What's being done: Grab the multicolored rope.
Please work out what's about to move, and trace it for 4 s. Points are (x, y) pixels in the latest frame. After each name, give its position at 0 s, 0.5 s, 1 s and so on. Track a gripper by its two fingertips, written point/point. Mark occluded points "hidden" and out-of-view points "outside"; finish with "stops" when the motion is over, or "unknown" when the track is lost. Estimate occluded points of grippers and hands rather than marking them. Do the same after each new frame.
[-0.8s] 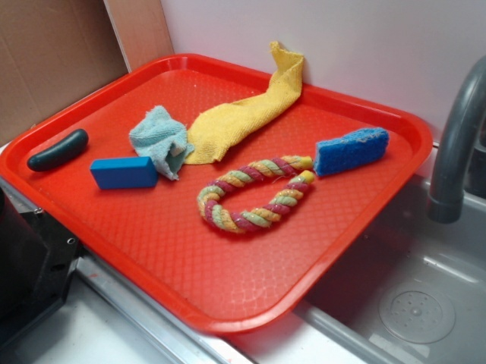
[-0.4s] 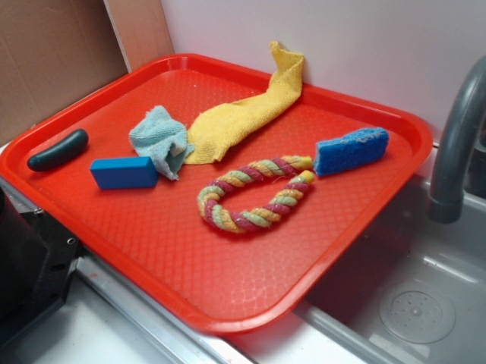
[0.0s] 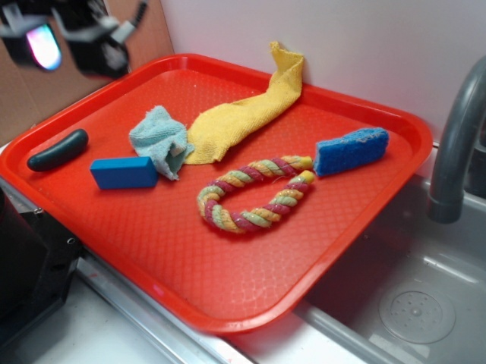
multicolored rope: (254, 194) (254, 195) (254, 197) (255, 199) (231, 204) (219, 206) stops
robot's right gripper: (69, 76)/(123, 81) (133, 136)/(199, 126) (150, 151)/(214, 144) (198, 210)/(257, 212) (191, 204)/(227, 208) (158, 121)/(171, 123) (163, 114)/(188, 119) (196, 189)/(238, 204) (210, 199)/(232, 209)

